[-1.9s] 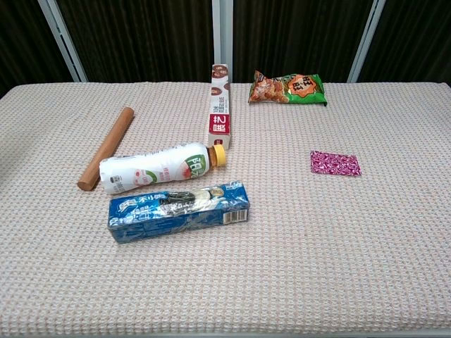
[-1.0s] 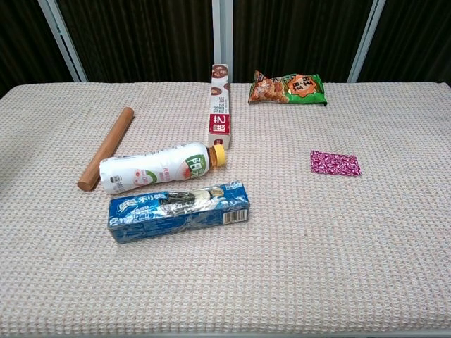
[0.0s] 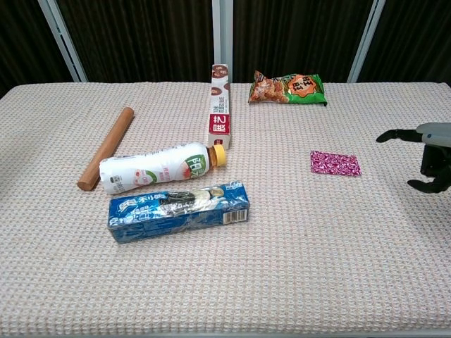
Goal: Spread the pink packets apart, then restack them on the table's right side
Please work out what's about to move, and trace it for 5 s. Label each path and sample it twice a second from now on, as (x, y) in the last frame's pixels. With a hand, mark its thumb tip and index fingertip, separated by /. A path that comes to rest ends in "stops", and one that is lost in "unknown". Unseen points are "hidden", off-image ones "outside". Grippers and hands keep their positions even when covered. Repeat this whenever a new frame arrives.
pink patterned packet: (335, 163) (335, 163) (335, 163) (335, 164) (352, 166) (376, 169) (386, 174) stops
pink patterned packet: (335, 164) (335, 164) (335, 164) (335, 164) (336, 164) (337, 163) (322, 162) (318, 162) (318, 162) (317, 163) (313, 171)
right robot hand: (409, 182)/(378, 140) (370, 187)/(343, 150) (353, 188)/(330, 155) (348, 193)/(326, 161) (364, 197)/(341, 164) (388, 200)/(362, 167) (399, 199)/(372, 171) (372, 187)/(345, 158) (349, 180)/(327, 152) (346, 187)/(324, 161) (345, 198)/(320, 169)

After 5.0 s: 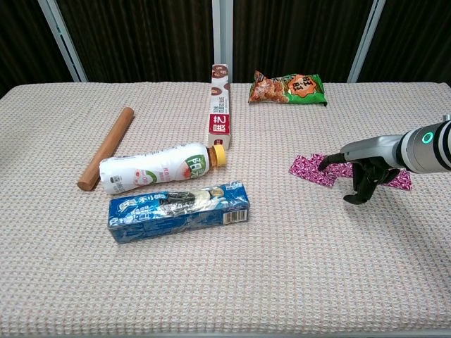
pink patterned packet: (313, 171) (306, 180) (301, 186) stops
right robot hand: (345, 198)/(320, 169) (342, 207)/(312, 177) (339, 208)/(308, 180) (342, 184)/(318, 156) (356, 150)/(355, 120) (353, 168)/(353, 141) (346, 178)/(344, 149) (341, 182)/(339, 153) (338, 179)/(337, 152) (341, 180)/(336, 154) (345, 182)/(337, 156)

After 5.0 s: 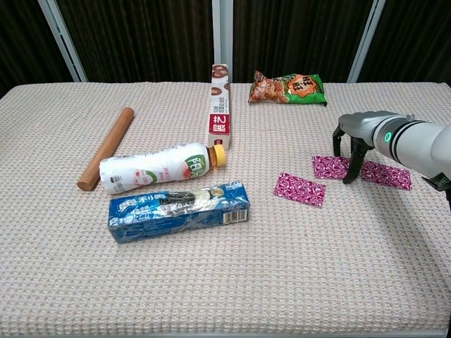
pink patterned packet: (335, 168) (365, 150) (389, 161) (389, 169) (388, 172) (388, 173) (388, 174) (388, 174) (388, 174) (388, 174) hidden
right robot hand: (345, 182)/(337, 156) (374, 166)/(367, 138) (398, 177)/(393, 150) (397, 185)/(393, 159) (396, 188)/(392, 161) (396, 189)/(393, 162) (393, 188)/(393, 162) (377, 183)/(380, 157) (340, 180)/(345, 154) (316, 197)/(326, 173) (295, 192)/(316, 176)

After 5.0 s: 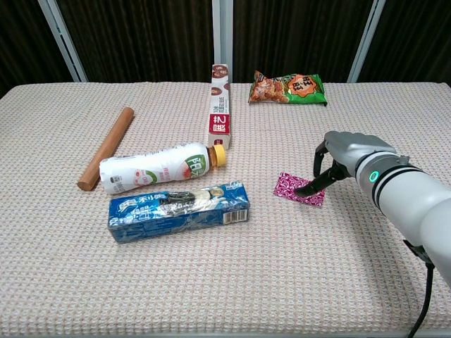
pink patterned packet: (300, 189) (300, 189) (300, 189) (300, 189) (300, 189) (300, 189) (300, 190) (306, 184) (348, 167) (385, 163) (388, 167)
right robot hand: (295, 192)/(316, 176) (293, 195)/(314, 176) (290, 199)/(310, 177) (291, 194)/(305, 164) (306, 203)/(310, 169) (305, 208)/(308, 177) (307, 210)/(306, 179) (315, 201)/(311, 171) (357, 182)/(352, 154) (395, 177)/(389, 150) (397, 182)/(392, 155)

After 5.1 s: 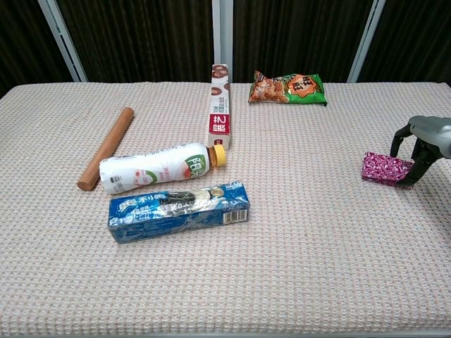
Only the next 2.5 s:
right robot hand: (397, 183)/(393, 156) (399, 184)/(396, 157) (396, 187)/(392, 160) (397, 187)/(391, 158) (392, 148)/(397, 112) (390, 94)/(414, 52)

